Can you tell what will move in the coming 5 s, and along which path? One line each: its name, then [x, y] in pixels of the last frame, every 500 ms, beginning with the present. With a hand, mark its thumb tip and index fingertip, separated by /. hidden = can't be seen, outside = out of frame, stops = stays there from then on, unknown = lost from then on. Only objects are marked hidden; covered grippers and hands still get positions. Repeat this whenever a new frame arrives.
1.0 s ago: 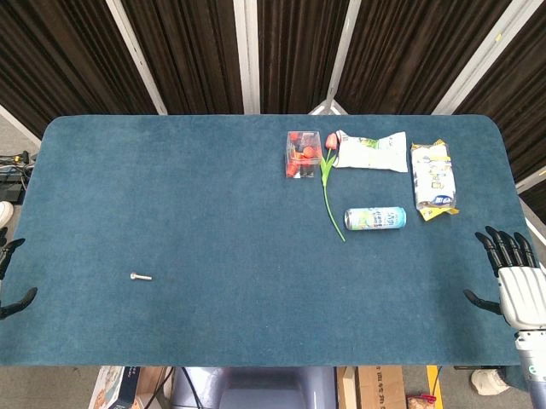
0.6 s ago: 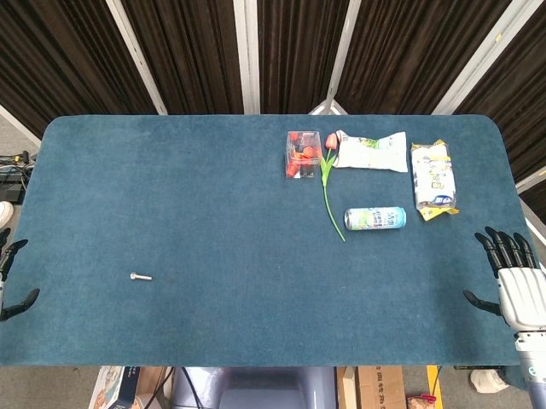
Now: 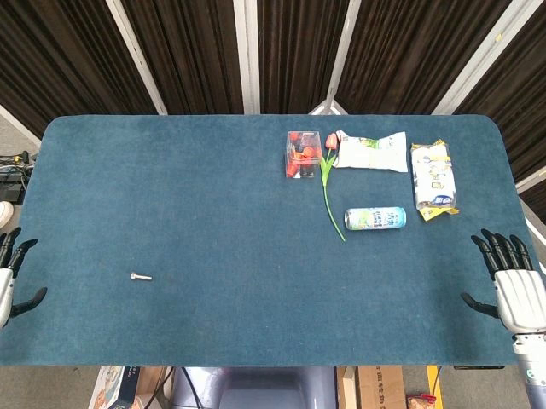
small silver bolt: [141, 277] [141, 277] [141, 277] [141, 277] [141, 277] [141, 277] [141, 277] hidden hidden [136, 267] [137, 267]
left robot hand: [45, 289]/[37, 241] [76, 272]/[81, 231] [123, 277]/[134, 245] [138, 280]/[146, 255] [141, 282]/[148, 261] [144, 283]/[150, 265] [147, 283]/[152, 268] [148, 281]/[153, 270] [149, 279]/[154, 269] [140, 271]/[141, 264] [137, 269]/[137, 262]
right robot hand: [462, 294]/[473, 236] [464, 293]/[475, 235] [464, 292]/[475, 234] [466, 291]/[478, 234] [467, 291]/[482, 233] [469, 291]/[484, 233] [469, 290]/[485, 232] [468, 291]/[484, 233] [468, 290]/[484, 232] [465, 292]/[478, 234] [462, 292]/[474, 234]

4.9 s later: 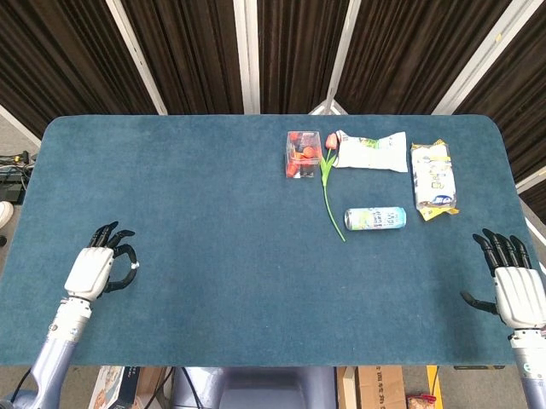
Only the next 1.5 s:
small silver bolt: [135, 266] [145, 269] [147, 274] [147, 274]
left robot hand: [136, 268]/[135, 262] [145, 273]/[144, 265] [145, 276]/[145, 265] [132, 278]/[135, 249]

